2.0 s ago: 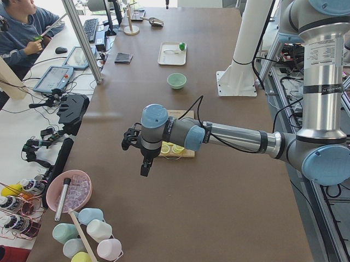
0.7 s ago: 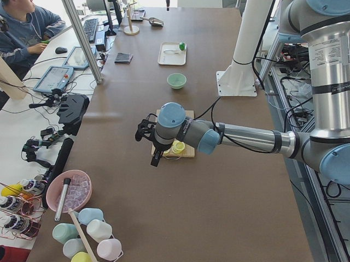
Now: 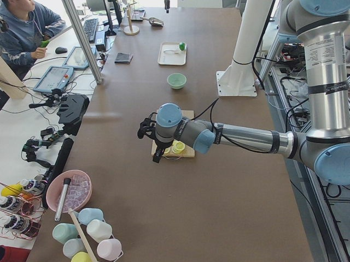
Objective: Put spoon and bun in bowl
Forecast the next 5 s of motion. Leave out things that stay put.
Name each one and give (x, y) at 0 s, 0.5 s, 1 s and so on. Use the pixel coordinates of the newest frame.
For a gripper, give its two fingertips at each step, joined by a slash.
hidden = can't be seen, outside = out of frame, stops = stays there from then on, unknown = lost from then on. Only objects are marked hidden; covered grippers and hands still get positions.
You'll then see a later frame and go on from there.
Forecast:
white spoon: (173, 51) (173, 51) (173, 51) (173, 51) (173, 52) (173, 58) (173, 65) (173, 69) (172, 73) (172, 76) (171, 78)
white bun: hidden hidden hidden hidden (167, 121) (167, 121) (167, 121) (167, 121) (167, 121) (167, 121) (169, 114)
robot's left gripper: (158, 160)/(166, 143) (159, 157)/(166, 141) (157, 145)/(163, 130) (154, 139)/(160, 124) (153, 137)/(159, 122) (154, 126)/(157, 112) (159, 122)/(161, 110) (161, 123)/(164, 111) (164, 123)/(166, 112) (169, 124)/(171, 114) (170, 121)/(170, 119)
robot's right gripper: (169, 15)/(167, 12) (167, 27)/(166, 24) (167, 45)/(167, 41) (170, 53)/(170, 50) (171, 53)/(171, 52) (170, 53)/(170, 53) (167, 62)/(168, 61) (170, 72)/(170, 72) (172, 74)/(174, 74) (168, 66)/(175, 65) (167, 60)/(174, 58)

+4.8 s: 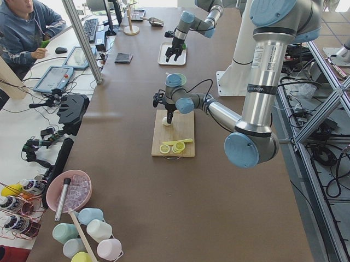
white bun: (167, 121) (172, 106) (176, 91) (179, 81) stops
robot's left gripper: (169, 124)/(171, 117) (170, 115)/(170, 114) (176, 85)/(176, 84) (181, 76)/(181, 72) (171, 91)/(172, 79) (155, 120)/(160, 107) (146, 151)/(154, 136) (144, 164)/(153, 148) (152, 172)/(159, 155) (158, 178)/(165, 160) (161, 177)/(166, 159)
robot's right gripper: (167, 62)/(175, 61) (166, 57)/(173, 56) (168, 46)/(174, 44) (167, 42)/(173, 39) (168, 34)/(172, 31) (170, 18)/(172, 14) (171, 11)/(172, 7) stops

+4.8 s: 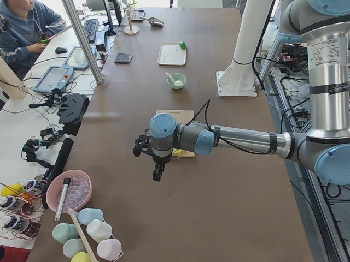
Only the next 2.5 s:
robot's left gripper: (159, 178)/(165, 160) (162, 178)/(167, 160) (156, 176)/(162, 158) (149, 171)/(156, 154) (144, 169)/(151, 152) (141, 167)/(149, 150)

